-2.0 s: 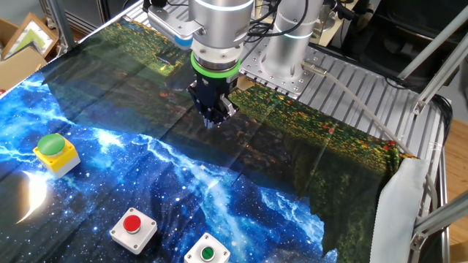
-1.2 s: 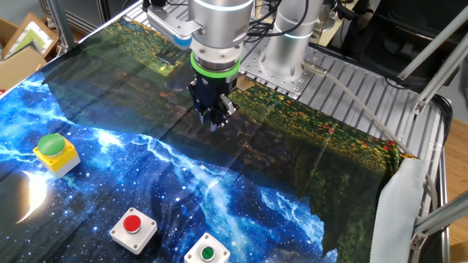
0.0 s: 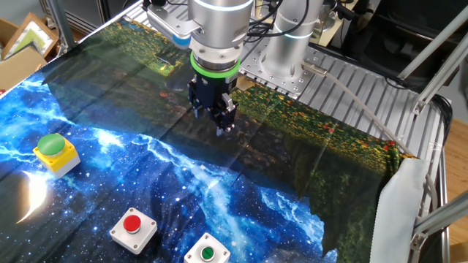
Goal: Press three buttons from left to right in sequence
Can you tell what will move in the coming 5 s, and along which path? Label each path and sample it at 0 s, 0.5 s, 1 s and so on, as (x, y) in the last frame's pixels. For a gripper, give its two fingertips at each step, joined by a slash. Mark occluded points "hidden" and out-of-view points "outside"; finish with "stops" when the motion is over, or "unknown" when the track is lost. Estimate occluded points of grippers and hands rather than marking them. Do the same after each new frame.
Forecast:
black two-finger gripper: (197, 117)/(218, 134) (202, 123)/(213, 131) (204, 126)/(207, 128) (203, 126)/(205, 128) (200, 126)/(203, 128) (202, 123)/(205, 126) (202, 123)/(205, 125) (201, 124)/(204, 127) (197, 126)/(200, 129) (193, 129)/(196, 131) (188, 131)/(191, 134)

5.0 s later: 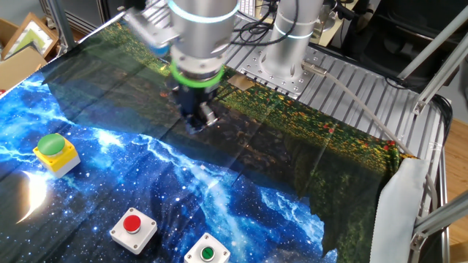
black two-finger gripper: (188, 131)/(191, 134) (159, 139)/(162, 141) (133, 141)/(136, 143) (128, 141)/(131, 143) (110, 141)/(113, 143) (88, 138)/(91, 140) stops

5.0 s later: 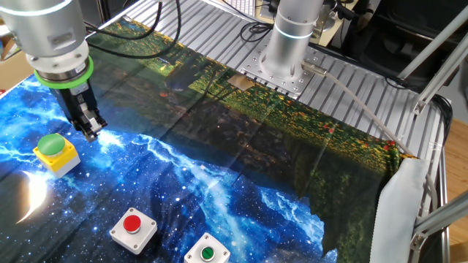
black two-finger gripper: (88, 140)/(91, 141) (88, 140)/(91, 141) (83, 146)/(86, 147) (75, 153)/(78, 155) (58, 155)/(61, 156) (49, 155)/(52, 158) (34, 154)/(37, 156) stops

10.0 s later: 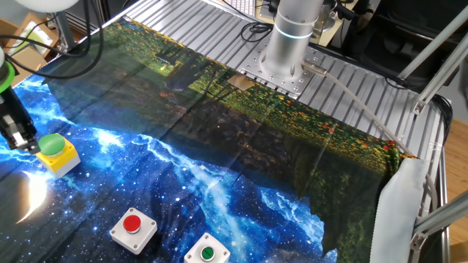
black two-finger gripper: (34, 150)/(37, 153) (33, 148)/(35, 150) (29, 141)/(31, 143) (29, 135)/(31, 137) (43, 126)/(45, 129) (36, 129)/(38, 131) (38, 129)/(40, 131) (39, 129)/(41, 131) (43, 129)/(45, 131) (45, 134)/(47, 136) (47, 136)/(49, 138)

